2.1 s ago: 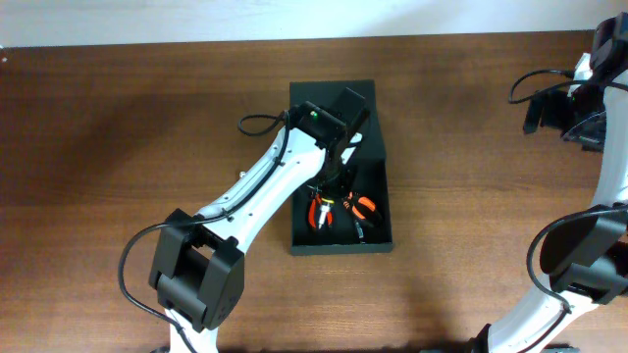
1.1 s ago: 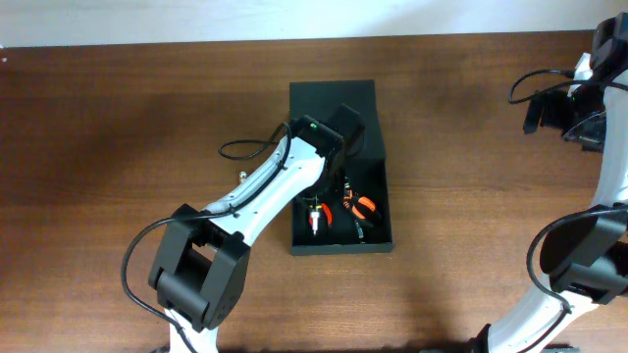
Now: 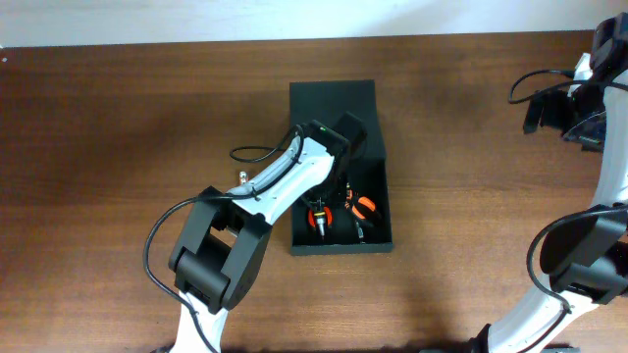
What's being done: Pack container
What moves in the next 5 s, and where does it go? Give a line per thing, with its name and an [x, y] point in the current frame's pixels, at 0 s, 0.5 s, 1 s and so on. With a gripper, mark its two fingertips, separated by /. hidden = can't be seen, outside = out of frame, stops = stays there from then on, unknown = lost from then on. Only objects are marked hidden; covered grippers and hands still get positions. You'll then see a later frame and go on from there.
robot's left gripper: [309, 202]/[328, 203] [303, 194]/[334, 197] [306, 143]/[354, 150] [231, 142]/[283, 141] [223, 144]/[275, 143] [209, 152]/[264, 149] [211, 180]/[259, 173] [217, 194]/[262, 183] [217, 192]/[261, 182] [218, 192]/[262, 185] [218, 201]/[261, 196]

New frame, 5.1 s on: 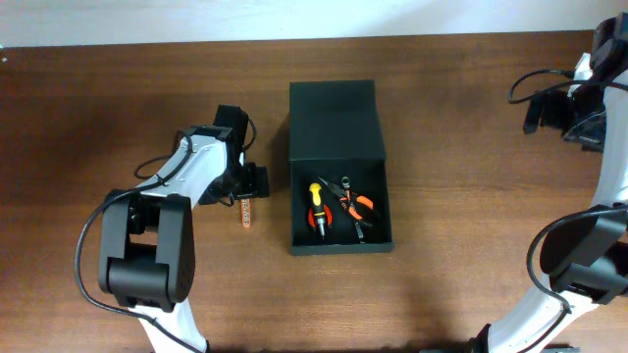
orange socket holder strip: [245, 199] [245, 199] [245, 199] [245, 199] [245, 199] [245, 199] [245, 199] [245, 199] [244, 199] [242, 197] [242, 158]
robot's left gripper: [218, 201]/[261, 196] [226, 199]/[268, 193] [227, 199]/[270, 194] [232, 200]/[274, 194] [221, 201]/[263, 192] [222, 201]/[264, 193] [230, 199]/[258, 194] [237, 198]/[251, 196] [240, 198]/[248, 196] [240, 193]/[246, 192] [241, 148]/[247, 147]

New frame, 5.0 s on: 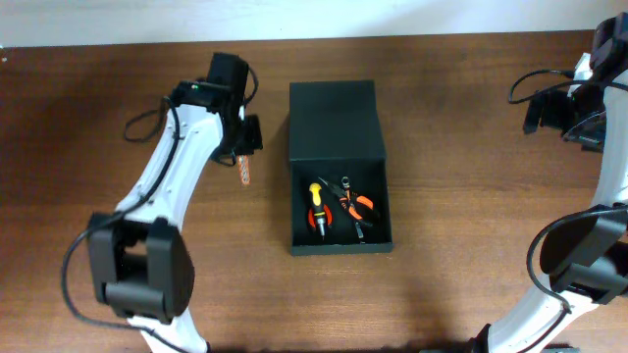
orange socket holder strip: [242, 158] [318, 157] [348, 167] [341, 190] [345, 196] [339, 206] [341, 211] [329, 204] stops
robot's left gripper: [241, 148]/[247, 147] [322, 138]/[329, 139] [353, 143]/[360, 145] [347, 173]/[353, 176] [353, 183]/[358, 187] [345, 198]/[351, 203] [349, 195]/[356, 202] [345, 188]/[361, 205] [351, 130]/[385, 161] [267, 70]/[319, 87] [189, 81]/[242, 68]
robot's right gripper: [528, 133]/[581, 148] [528, 133]/[581, 148] [528, 133]/[581, 148] [528, 133]/[581, 148] [528, 133]/[581, 148] [528, 133]/[581, 148] [528, 133]/[581, 148] [528, 133]/[581, 148] [528, 133]/[581, 148] [528, 133]/[581, 148] [516, 119]/[565, 136]

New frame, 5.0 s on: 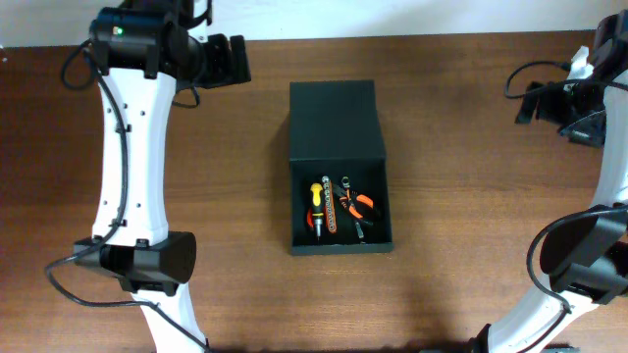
robot's left gripper: [191, 80]/[244, 69] [211, 120]/[244, 103] [250, 119]/[250, 119] [267, 126]/[267, 126] [276, 138]/[276, 138] [278, 138]/[278, 138] [285, 144]/[285, 144] [289, 142]/[289, 142] [296, 143]/[296, 143] stops
robot's right gripper: [517, 121]/[567, 138] [507, 93]/[538, 111] [448, 119]/[448, 119] [423, 121]/[423, 121] [417, 122]/[417, 122] [404, 133]/[404, 133] [386, 139]/[386, 139] [386, 142]/[386, 142] [385, 140]/[385, 140] [385, 138]/[385, 138] [380, 138]/[380, 138]

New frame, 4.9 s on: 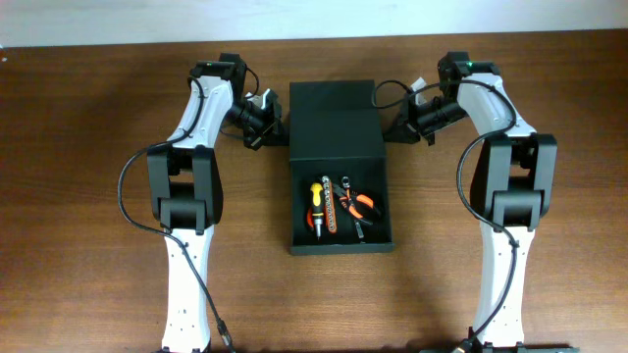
yellow and black screwdriver: [317, 210] [317, 210] [317, 209] [318, 208] [325, 212] [329, 216] [330, 217] hidden hidden hidden hidden
orange socket holder strip: [329, 204] [329, 204] [329, 204] [329, 203] [337, 208] [341, 212] [342, 213] hidden hidden hidden hidden
black box with hinged lid: [339, 168] [339, 168] [339, 165] [339, 148] [348, 151] [355, 157] [358, 159] [356, 188] [354, 217] stops
robot's left gripper: [296, 141]/[296, 141] [296, 141]/[296, 141] [298, 135]/[298, 135] [307, 127]/[307, 127] [309, 126]/[309, 126] [309, 108]/[309, 108] [309, 97]/[309, 97] [306, 81]/[306, 81] [291, 86]/[291, 86] [216, 99]/[250, 98] [172, 95]/[225, 99]
robot's right gripper: [381, 138]/[381, 138] [379, 138]/[379, 138] [375, 130]/[375, 130] [373, 117]/[373, 117] [383, 111]/[383, 111] [386, 107]/[386, 107] [395, 107]/[395, 107] [405, 118]/[405, 118] [417, 129]/[417, 129] [434, 142]/[474, 150] [471, 150]/[527, 153]

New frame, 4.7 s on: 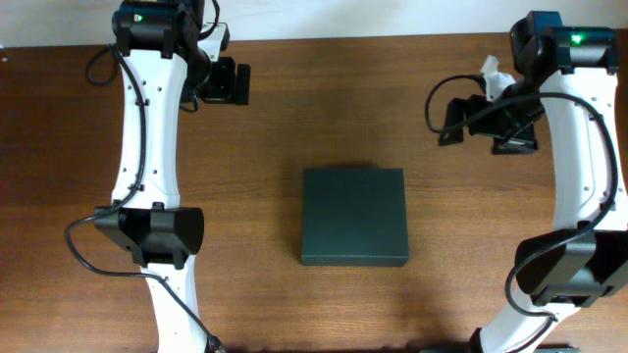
robot's left gripper: [196, 98]/[246, 98] [165, 94]/[219, 99] stops
robot's right gripper: [444, 145]/[493, 153] [478, 150]/[535, 152] [481, 146]/[541, 150] [502, 189]/[572, 195] [513, 239]/[586, 244] [513, 240]/[587, 244] [546, 244]/outside [534, 200]/[621, 197] [476, 183]/[544, 175] [466, 196]/[528, 189] [461, 199]/[521, 193]

